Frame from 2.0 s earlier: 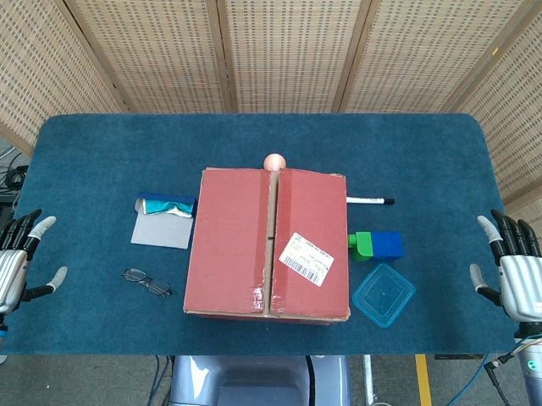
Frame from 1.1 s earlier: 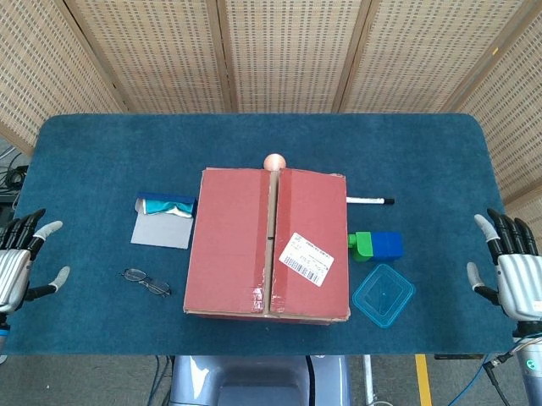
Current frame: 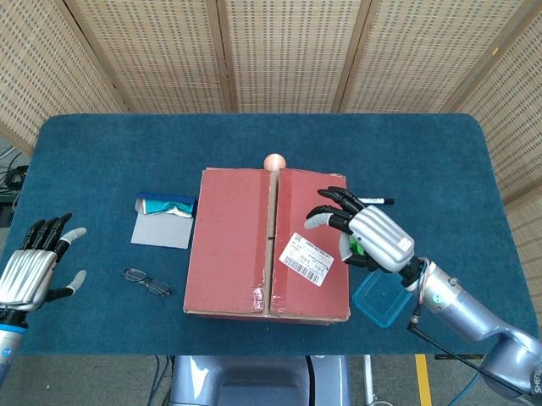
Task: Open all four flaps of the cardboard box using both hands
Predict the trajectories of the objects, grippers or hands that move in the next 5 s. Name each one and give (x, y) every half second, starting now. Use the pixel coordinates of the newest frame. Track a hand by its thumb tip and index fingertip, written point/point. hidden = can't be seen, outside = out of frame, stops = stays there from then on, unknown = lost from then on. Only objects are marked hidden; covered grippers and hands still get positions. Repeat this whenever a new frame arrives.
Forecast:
red cardboard box: (268, 245) (268, 245) (268, 245) (268, 245) (268, 245) (268, 245) (268, 244) (269, 243) (269, 243) (284, 242) (284, 247)
right robot hand: (344, 236)/(306, 226) (307, 246)/(273, 244) (299, 251)/(269, 249) (293, 253)/(265, 251) (294, 250)/(270, 251) (296, 249)/(274, 250) (306, 242)/(283, 241) (331, 226)/(308, 224) (361, 209)/(337, 206) (385, 203)/(362, 199) (406, 203)/(380, 201)

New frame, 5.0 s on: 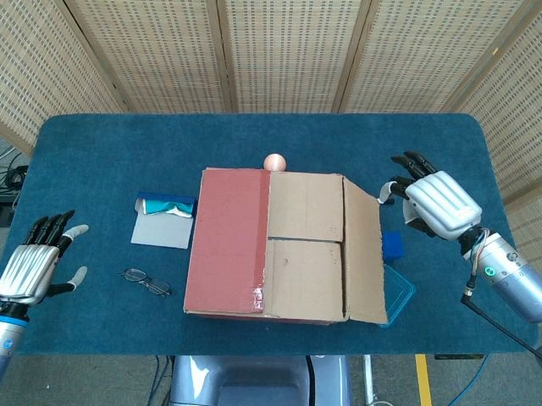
left robot hand: (85, 268)/(87, 228) (105, 271)/(112, 222) (140, 270)/(157, 218) (181, 269)/(212, 227) (230, 256)/(261, 236) (262, 249)/(283, 245) (272, 251)/(284, 251) (270, 250)/(274, 253) (263, 242)/(265, 246) (252, 229)/(255, 233) (222, 217)/(226, 220)
right robot hand: (406, 203)/(380, 201) (417, 214)/(393, 189) (429, 232)/(417, 188) (437, 242)/(430, 195) (446, 247)/(441, 199) (454, 249)/(449, 200) (459, 249)/(456, 200) (462, 248)/(460, 198) (462, 244)/(460, 195) (461, 241)/(459, 192) (456, 240)/(453, 189)

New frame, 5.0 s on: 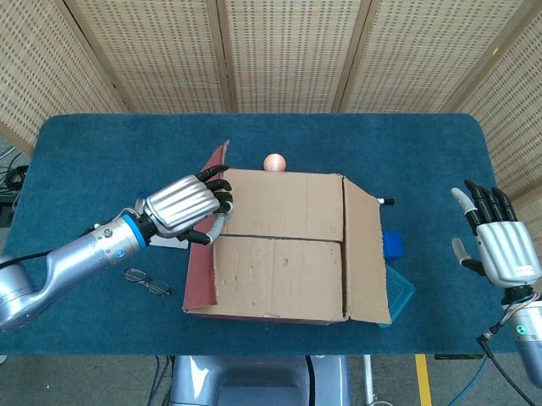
red cardboard box: (285, 243) (277, 241) (249, 240) (269, 247) (267, 247) (267, 247) (267, 247) (267, 247) (267, 247) (267, 247) (267, 238)
left robot hand: (222, 217)/(226, 220) (180, 208)/(187, 211) (140, 211)/(147, 214) (148, 218)/(156, 211) (185, 238)/(201, 193) (201, 239)/(225, 192) (213, 239)/(234, 193) (219, 236)/(238, 188) (221, 230)/(238, 177) (214, 194)/(227, 135) (213, 155)/(220, 97)
right robot hand: (456, 240)/(453, 189) (451, 238)/(447, 188) (446, 237)/(442, 187) (445, 240)/(442, 191) (449, 241)/(446, 192) (453, 241)/(450, 192) (457, 242)/(456, 192) (463, 242)/(463, 192) (467, 242)/(467, 191) stops

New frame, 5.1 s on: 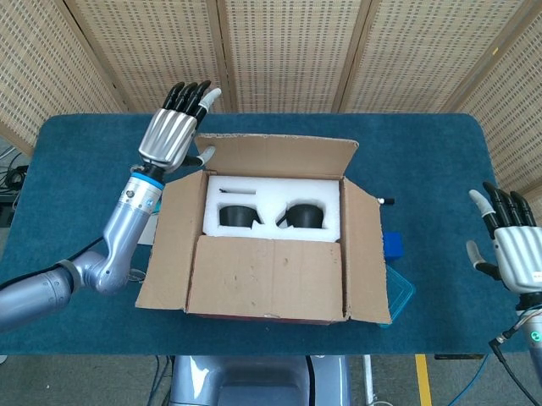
left robot hand: (213, 148)/(219, 90) (211, 141)/(217, 86) (210, 149)/(218, 95) (207, 191)/(217, 146) (209, 229)/(216, 196) (217, 255)/(217, 229) (222, 255)/(219, 231) (226, 259)/(223, 239) (220, 255)/(221, 238) (215, 259)/(224, 247) (207, 293)/(228, 287)
right robot hand: (470, 243)/(471, 192) (472, 243)/(474, 193) (469, 245)/(470, 194) (461, 246)/(460, 196) (456, 247)/(454, 197) (454, 248)/(453, 198) (457, 249)/(458, 200) (461, 249)/(462, 199) (459, 248)/(461, 199) (456, 248)/(456, 198) (455, 247)/(455, 198)

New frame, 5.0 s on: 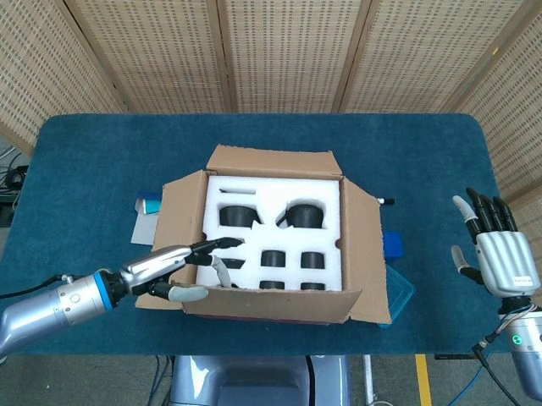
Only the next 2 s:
red cardboard box: (267, 239) (267, 249) (266, 271) (266, 264) (266, 262)
left robot hand: (207, 293)/(228, 287) (192, 333)/(217, 332) (192, 334)/(214, 324) (171, 303)/(194, 264) (132, 258)/(138, 211)
right robot hand: (455, 247)/(455, 198) (456, 248)/(456, 198) (458, 248)/(459, 198) (460, 250)/(461, 200) (463, 252)/(465, 203)

